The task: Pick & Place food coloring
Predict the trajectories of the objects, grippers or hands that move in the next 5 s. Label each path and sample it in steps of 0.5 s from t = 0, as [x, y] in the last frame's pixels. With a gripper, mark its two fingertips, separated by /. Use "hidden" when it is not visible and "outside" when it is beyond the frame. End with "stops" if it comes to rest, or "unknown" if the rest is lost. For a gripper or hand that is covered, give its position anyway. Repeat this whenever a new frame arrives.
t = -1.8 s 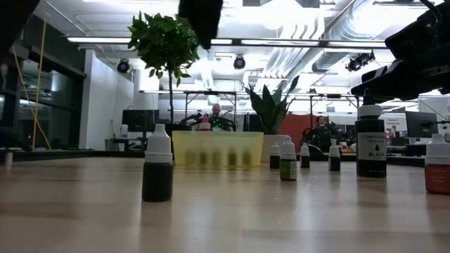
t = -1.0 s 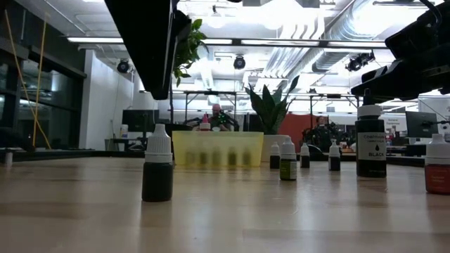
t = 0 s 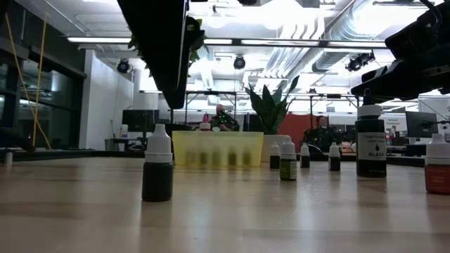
dark bottle with white cap: [157, 164] [157, 164] [157, 164] [157, 164] [157, 164] [159, 161] [168, 143] [212, 76] [226, 97] [239, 128] [248, 154]
robot's left gripper: [178, 107]/[169, 89] [165, 136]/[149, 130] [173, 152]/[159, 151] [173, 152]/[163, 150] [168, 153]/[158, 151] [159, 164]/[151, 164] [167, 146]/[163, 144] [212, 80]/[213, 77] [225, 99]/[228, 98] [235, 126]/[239, 125] [237, 142]/[240, 142]

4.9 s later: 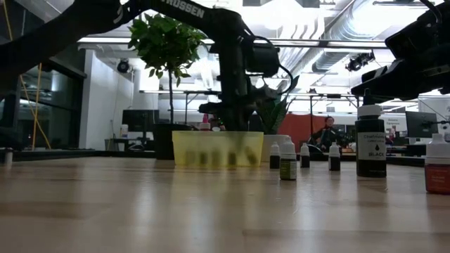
dark bottle with white cap: [249, 153] [246, 156] [243, 159] stops
robot's left gripper: [236, 142]/[240, 142] [233, 146]/[237, 146] [234, 152]/[238, 152] [232, 148]/[247, 147] [234, 112]/[250, 109] [213, 65]/[230, 57] [125, 50]/[138, 33] outside outside outside outside

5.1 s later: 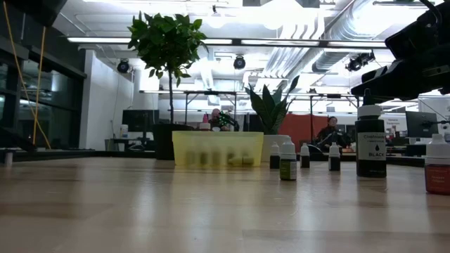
large purple-label bottle: hidden [84, 23] [212, 53] [228, 96] [232, 102] [225, 114] [219, 126] [208, 136] [205, 139] stops
robot's left gripper: outside [85, 10]/[88, 2] [206, 40]/[212, 33] [222, 82]/[229, 79] [226, 92]/[232, 90] [224, 109]/[230, 108] [216, 114]/[222, 114] [207, 124]/[213, 124] [204, 128]/[211, 129] [203, 128]/[217, 129] [210, 114]/[224, 115]

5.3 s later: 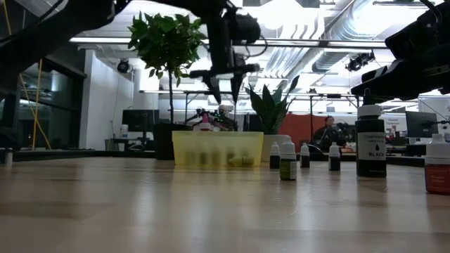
green-label bottle: [288, 160] [288, 160] [288, 160] [288, 160] [288, 160] [288, 160] [288, 160] [288, 160] [292, 158] [285, 140] [266, 130]
robot's left gripper: [221, 104]/[235, 103] [241, 80]/[255, 75] [250, 80]/[255, 70] [270, 100]/[267, 90] [285, 127]/[278, 124] [291, 153]/[284, 154] [291, 156]/[285, 158] [287, 157]/[284, 157] [290, 156]/[289, 156] [284, 144]/[287, 142] [262, 104]/[268, 101]

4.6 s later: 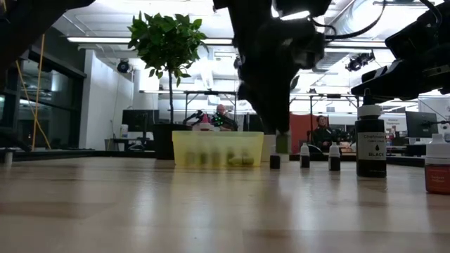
green-label bottle: [283, 135] [262, 128] [241, 122] [234, 134] [234, 145] [235, 151] [235, 151] [233, 155] stops
robot's left gripper: [279, 135]/[283, 132] [259, 101]/[265, 98] [234, 106]/[240, 105] [231, 132]/[238, 131] [231, 145]/[239, 145] [235, 152]/[242, 152] [234, 152]/[242, 152] [227, 152]/[249, 152] [228, 140]/[251, 138] [265, 114]/[282, 105] [272, 116]/[268, 111]

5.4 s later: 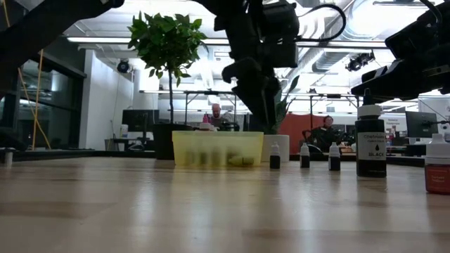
small dark dropper bottle: [275, 156] [275, 156] [275, 156] [275, 156] [278, 149] [283, 141] [286, 125] [266, 114] [238, 105] [222, 119] [207, 135]
robot's left gripper: [274, 125]/[265, 125] [276, 143]/[267, 146] [279, 144]/[272, 147] [279, 153]/[273, 157] [277, 154]/[274, 156] [278, 154]/[277, 155] [290, 123]/[292, 122] [265, 113]/[269, 112] [237, 104]/[241, 104] [221, 115]/[225, 116] [207, 130]/[212, 130]

